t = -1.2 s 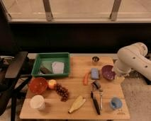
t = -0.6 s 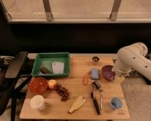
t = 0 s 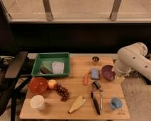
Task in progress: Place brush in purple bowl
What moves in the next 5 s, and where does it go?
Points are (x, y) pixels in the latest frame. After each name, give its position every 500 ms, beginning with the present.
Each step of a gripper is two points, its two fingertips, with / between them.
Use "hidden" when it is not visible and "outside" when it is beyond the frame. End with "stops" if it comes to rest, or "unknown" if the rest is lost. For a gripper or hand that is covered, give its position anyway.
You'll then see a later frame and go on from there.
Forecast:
robot's right gripper: (117, 85)/(113, 71) (117, 85)/(113, 71) (117, 85)/(113, 71) (117, 85)/(109, 72) (113, 88)/(102, 76) (107, 91)/(96, 80) (107, 91)/(96, 80) (106, 93)/(94, 83) (99, 95)/(88, 87) (99, 98)/(87, 89) (97, 100)/(88, 93)

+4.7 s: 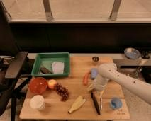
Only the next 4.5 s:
black-handled dish brush: (96, 97) (95, 98) (94, 94) (98, 82) (102, 73) (104, 67) (104, 69) (104, 72) (104, 73) (103, 74)
robot's right gripper: (99, 99)/(88, 90) (95, 99)/(89, 94) (93, 91)/(93, 91) (96, 81)/(95, 81) (103, 69)/(102, 69) (106, 66)/(106, 65) (106, 67)/(106, 66) (105, 72)/(104, 64) (106, 77)/(104, 63) (107, 74)/(105, 61)

